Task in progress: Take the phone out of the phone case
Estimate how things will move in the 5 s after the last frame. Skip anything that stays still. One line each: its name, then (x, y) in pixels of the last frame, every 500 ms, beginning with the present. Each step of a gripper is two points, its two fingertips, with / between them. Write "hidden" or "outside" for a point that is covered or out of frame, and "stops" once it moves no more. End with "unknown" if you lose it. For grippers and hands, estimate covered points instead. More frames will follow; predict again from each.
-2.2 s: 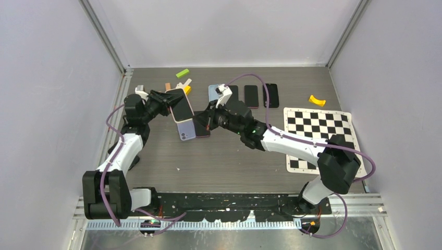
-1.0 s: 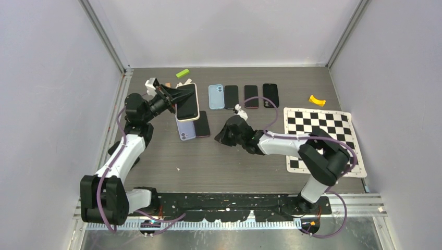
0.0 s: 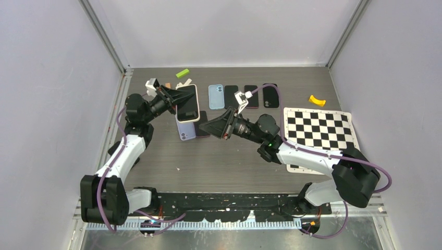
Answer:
beige phone case: (187, 103) (187, 104) (186, 103) (184, 101) (186, 101) (197, 98) (208, 96) (214, 97) stops
black phone: (187, 103) (187, 104) (186, 103) (184, 101) (186, 101) (197, 98) (208, 96) (214, 97) stops
robot's left gripper: (193, 94)/(193, 92) (193, 95)/(193, 93) (193, 95)/(193, 93) (189, 91)/(189, 89) (191, 92)/(190, 90) (191, 92)/(191, 90) (188, 107)/(190, 101) (197, 119)/(200, 114) (199, 118)/(203, 114) (200, 117)/(203, 112) (203, 114)/(204, 111)
robot's right gripper: (200, 126)/(201, 124) (199, 121)/(199, 120) (195, 120)/(196, 119) (193, 114)/(194, 114) (188, 112)/(191, 113) (189, 114)/(189, 114) (204, 111)/(205, 112) (214, 108)/(214, 109) (214, 107)/(214, 108) (213, 106)/(213, 108) (210, 106)/(210, 107)

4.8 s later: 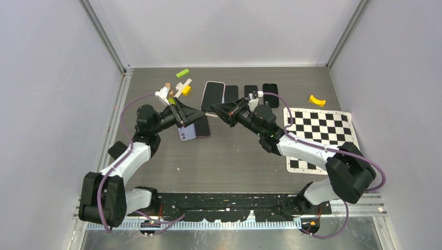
beige phone case: (213, 99) (211, 101) (218, 113) (224, 128) (226, 132) stops
black phone: (213, 99) (212, 100) (224, 108) (240, 123) (241, 131) (241, 134) stops
robot's left gripper: (202, 116)/(204, 112) (204, 110)/(205, 109) (207, 116)/(208, 115) (219, 138)/(220, 137) (220, 141)/(230, 134) (210, 143)/(226, 137) (181, 132)/(197, 123) (141, 153)/(156, 140) (125, 161)/(137, 144) (118, 165)/(129, 149) (121, 162)/(130, 148)
robot's right gripper: (212, 106)/(212, 107) (209, 106)/(209, 108) (214, 116)/(214, 117) (244, 136)/(244, 137) (243, 144)/(244, 145) (242, 140)/(246, 142) (244, 139)/(258, 145) (244, 135)/(258, 140) (242, 138)/(256, 144) stops

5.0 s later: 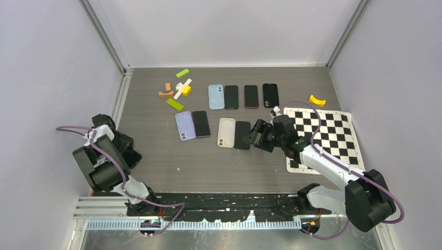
black phone case: (126, 154) (148, 155) (160, 156) (164, 156) (178, 157) (187, 157) (193, 153) (212, 122) (211, 112) (210, 111) (208, 115)
black phone with light edge: (126, 154) (148, 155) (160, 156) (164, 156) (178, 157) (187, 157) (193, 153) (212, 122) (211, 112) (210, 111) (208, 115)
robot's left gripper: (122, 162)/(131, 148) (152, 156)/(163, 145) (149, 161)/(164, 148) (153, 157)/(165, 148) (174, 159)/(186, 151) (181, 157)/(192, 149) (182, 154)/(196, 144) (188, 130)/(200, 125) (206, 107)/(208, 107) (207, 101)/(207, 101) (208, 101)/(207, 100)
robot's right gripper: (243, 139)/(255, 145) (243, 139)/(254, 145) (241, 138)/(252, 144) (240, 138)/(248, 143) (210, 150)/(221, 153) (192, 159)/(201, 159) (195, 157)/(196, 157) (216, 131)/(217, 132) (220, 118)/(220, 119) (218, 119)/(218, 119) (217, 120)/(217, 121)

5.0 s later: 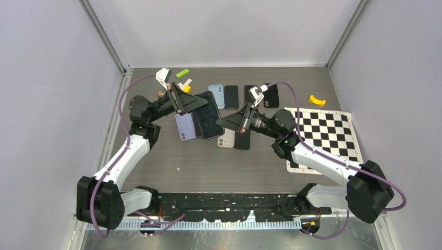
black phone case: (208, 115) (208, 115) (207, 101) (206, 101) (205, 100) (204, 99) (205, 105) (201, 110) (201, 111) (199, 109) (199, 106)
black phone with light edge: (208, 115) (208, 115) (207, 101) (206, 101) (205, 100) (204, 99) (205, 105) (201, 110) (201, 111) (199, 109) (199, 106)
robot's left gripper: (208, 101)/(207, 100) (208, 102)/(208, 102) (202, 88)/(202, 88) (201, 90)/(201, 89) (200, 89)/(200, 88) (200, 89)/(199, 88) (201, 94)/(201, 93) (199, 99)/(199, 98) (199, 99)/(198, 98) (196, 97)/(196, 96) (195, 94)/(195, 93)
robot's right gripper: (217, 121)/(217, 121) (216, 120)/(216, 121) (216, 124)/(217, 123) (209, 125)/(211, 124) (208, 123)/(208, 123) (209, 121)/(209, 121) (211, 136)/(220, 127) (221, 127)/(226, 124) (217, 124)/(220, 122) (217, 119)/(217, 119) (220, 114)/(221, 114)

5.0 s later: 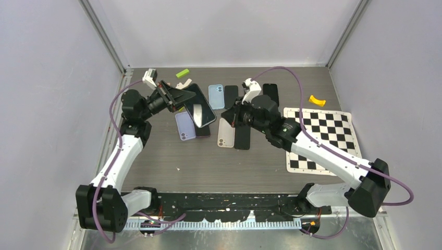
black phone case: (199, 106) (200, 108) (201, 108) (200, 106) (198, 104) (199, 103) (205, 104) (211, 103) (218, 102) stops
black phone with light edge: (199, 106) (200, 108) (201, 108) (200, 106) (198, 104) (199, 103) (205, 104) (211, 103) (218, 102) stops
robot's left gripper: (195, 94)/(195, 93) (198, 96)/(197, 95) (197, 97)/(197, 96) (196, 98)/(196, 96) (193, 95)/(193, 94) (194, 92)/(193, 90) (203, 94)/(203, 93) (208, 104)/(208, 100) (207, 115)/(209, 111) (209, 114)/(209, 113) (211, 117)/(211, 115)
robot's right gripper: (224, 114)/(224, 114) (231, 128)/(233, 128) (219, 124)/(219, 124) (211, 121)/(211, 120) (209, 118)/(211, 116) (207, 114)/(211, 113) (205, 113)/(207, 113) (208, 111)/(209, 111) (218, 106)/(219, 107) stops

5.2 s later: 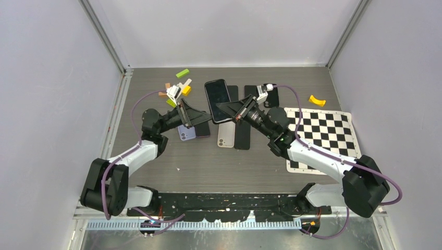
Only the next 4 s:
black phone case: (219, 101) (216, 102) (214, 116) (205, 156) (202, 165) stops
black phone with light edge: (219, 101) (217, 102) (224, 114) (225, 147) (220, 157) (219, 161) stops
robot's left gripper: (212, 117)/(212, 115) (214, 112)/(213, 111) (212, 116)/(212, 115) (201, 163)/(202, 162) (198, 172)/(200, 170) (189, 170)/(203, 162) (183, 160)/(199, 153) (157, 145)/(178, 142) (125, 139)/(150, 136)
robot's right gripper: (217, 105)/(217, 106) (214, 105)/(214, 106) (226, 113)/(226, 114) (224, 151)/(225, 152) (218, 161)/(220, 162) (218, 164)/(222, 165) (217, 165)/(231, 166) (253, 128)/(275, 131) (342, 111)/(362, 122)

